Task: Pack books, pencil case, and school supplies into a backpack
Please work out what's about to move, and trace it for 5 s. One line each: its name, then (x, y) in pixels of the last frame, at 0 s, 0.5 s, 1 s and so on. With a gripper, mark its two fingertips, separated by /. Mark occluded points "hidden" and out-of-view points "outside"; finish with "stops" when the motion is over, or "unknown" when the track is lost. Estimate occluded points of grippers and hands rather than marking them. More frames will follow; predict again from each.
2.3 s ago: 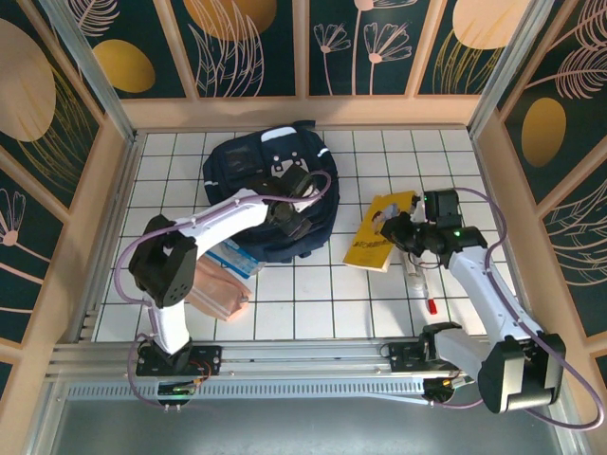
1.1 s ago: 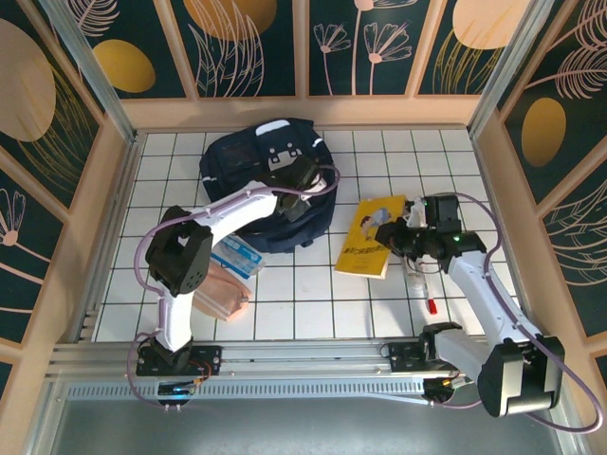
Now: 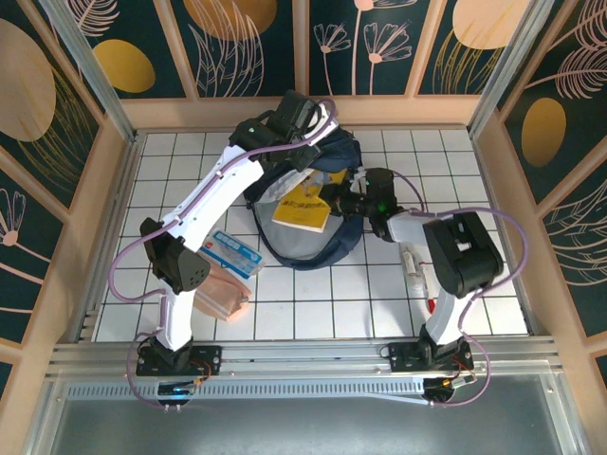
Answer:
yellow book: (310, 198) (302, 192) (298, 191) (298, 190) (298, 184) (301, 181) (303, 177) (305, 174) hidden hidden hidden
left gripper: (317, 152)/(321, 149) (317, 152)/(321, 149) (317, 152)/(321, 149) (317, 152)/(321, 149) (317, 154)/(321, 151) (318, 157)/(322, 155) (319, 161)/(323, 158) (316, 167)/(320, 163) (283, 193)/(283, 174) (254, 204)/(251, 190) (256, 203)/(254, 193)
right gripper: (321, 192)/(322, 197) (310, 187)/(311, 192) (308, 193)/(309, 201) (295, 236)/(298, 241) (300, 217)/(302, 221) (302, 221)/(303, 227) (304, 226)/(305, 233) (309, 231)/(310, 239) (336, 236)/(337, 246) (296, 233)/(298, 240) (287, 254)/(289, 261)

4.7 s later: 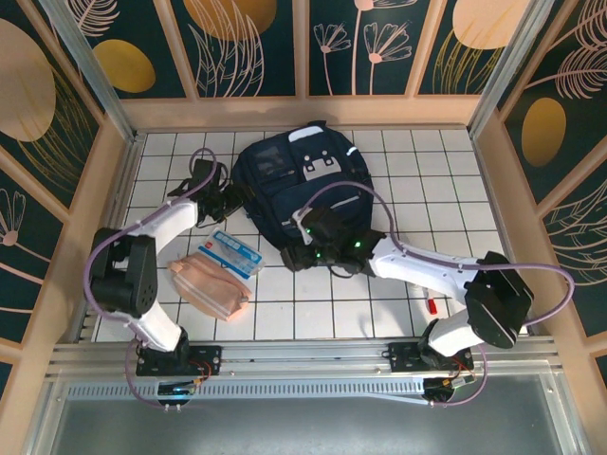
navy blue backpack: (304, 192) (304, 192) (296, 183) (291, 180) (292, 183) (293, 185) (292, 186) (293, 187) (294, 188) (295, 191) (296, 193)
left gripper: (255, 203)/(252, 191) (256, 203)/(255, 196) (259, 215)/(260, 210) (264, 220)/(265, 216) (266, 221)/(267, 218) (267, 223)/(268, 219) (267, 225)/(268, 221) (269, 223)/(269, 220) (268, 224)/(269, 220) (268, 228)/(269, 224) (270, 232)/(271, 229)
right gripper: (283, 252)/(286, 261) (290, 255)/(292, 262) (320, 226)/(322, 231) (293, 245)/(296, 251) (267, 240)/(268, 246) (255, 233)/(257, 239) (279, 244)/(281, 249) (282, 262)/(283, 267) (271, 255)/(274, 256) (271, 246)/(275, 244) (273, 247)/(276, 245)

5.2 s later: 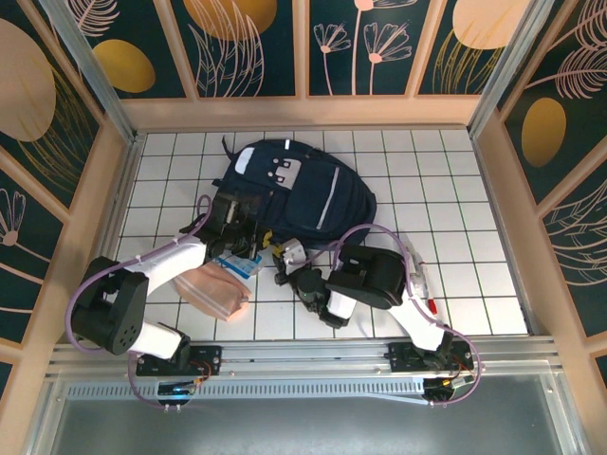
navy blue backpack: (296, 194) (295, 198) (294, 195) (291, 190) (285, 183) (285, 183) (285, 181) (286, 180) (291, 181) stops
left gripper: (270, 234)/(271, 230) (265, 237)/(266, 233) (259, 233)/(260, 229) (246, 219)/(246, 213) (237, 214)/(234, 199) (250, 241)/(253, 227) (263, 237)/(265, 228) (276, 235)/(277, 230) (283, 237)/(284, 233) stops
right gripper: (274, 247)/(277, 246) (286, 256)/(288, 259) (315, 256)/(317, 259) (326, 254)/(327, 257) (315, 246)/(316, 253) (280, 234)/(283, 241) (278, 231)/(281, 236) (276, 227)/(280, 232) (276, 226)/(279, 231) stops

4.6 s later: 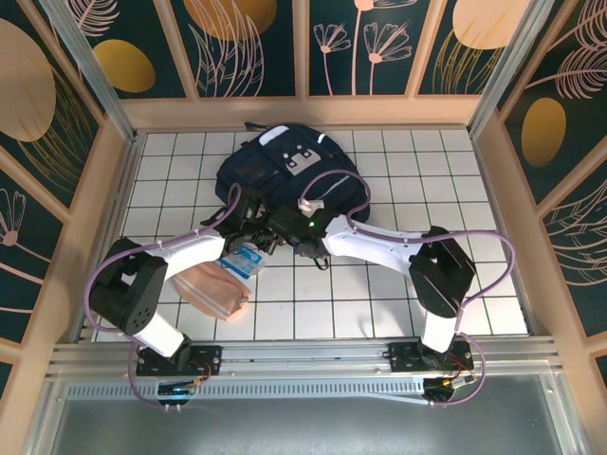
left gripper: (285, 237)/(286, 233) (286, 237)/(287, 233) (288, 237)/(289, 233) (290, 236)/(291, 232) (281, 233)/(282, 228) (271, 229)/(270, 224) (262, 228)/(262, 221) (263, 239)/(267, 226) (262, 238)/(266, 226) (262, 234)/(263, 225) (262, 230)/(260, 224)
right gripper: (275, 224)/(278, 228) (276, 222)/(279, 227) (276, 223)/(279, 227) (286, 224)/(290, 227) (304, 232)/(307, 232) (324, 242)/(326, 237) (335, 249)/(336, 242) (308, 244)/(311, 249) (307, 241)/(311, 248) (313, 239)/(316, 245) (319, 237)/(321, 241)

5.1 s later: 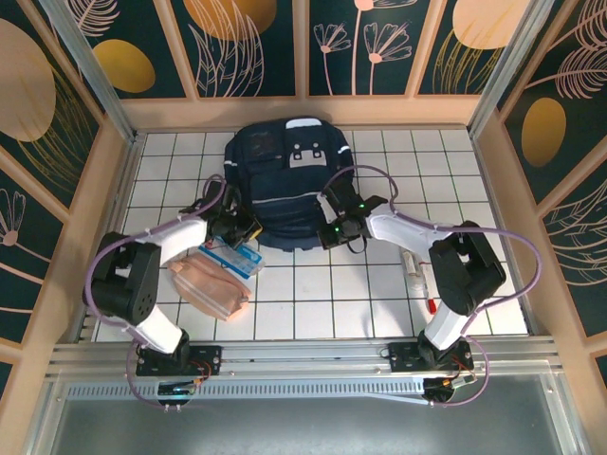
navy blue backpack: (289, 183) (294, 184) (299, 185) (303, 187) (300, 183) (300, 182) (301, 184) (304, 190) stops
left gripper: (262, 229)/(260, 224) (268, 229)/(266, 223) (274, 228)/(273, 223) (281, 227)/(279, 223) (265, 219)/(263, 215) (267, 221)/(265, 217) (272, 216)/(271, 208) (285, 203)/(286, 186) (301, 208)/(304, 192) (317, 217)/(323, 205) (334, 226)/(342, 217)
right gripper: (321, 237)/(322, 241) (315, 237)/(317, 241) (309, 237)/(312, 241) (303, 237)/(306, 242) (337, 217)/(339, 221) (354, 202)/(355, 208) (367, 196)/(368, 204) (372, 186)/(373, 193) stops

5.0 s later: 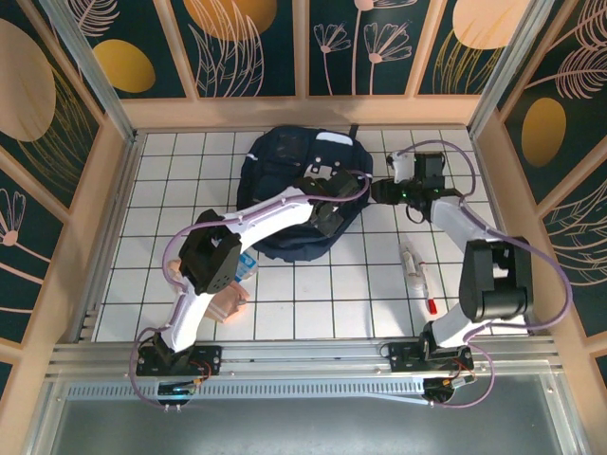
navy blue backpack: (303, 191) (296, 183) (295, 187) (295, 192) (295, 195) (295, 197) (295, 197) (296, 198) (302, 197) (311, 197) (314, 198)
left gripper: (334, 226)/(342, 217) (320, 216)/(324, 211) (318, 205)/(322, 201) (317, 207)/(321, 203) (317, 208)/(321, 204) (318, 209)/(322, 205) (319, 209)/(322, 205) (319, 209)/(323, 205) (326, 206)/(329, 202) (339, 198)/(342, 193) (344, 192)/(347, 188)
right gripper: (370, 189)/(372, 196) (363, 190)/(368, 199) (350, 199)/(356, 187) (350, 198)/(352, 187) (347, 198)/(349, 188) (343, 198)/(345, 188) (345, 200)/(348, 191) (347, 198)/(349, 194) (346, 205)/(348, 201) (341, 221)/(342, 216) (339, 230)/(340, 225)

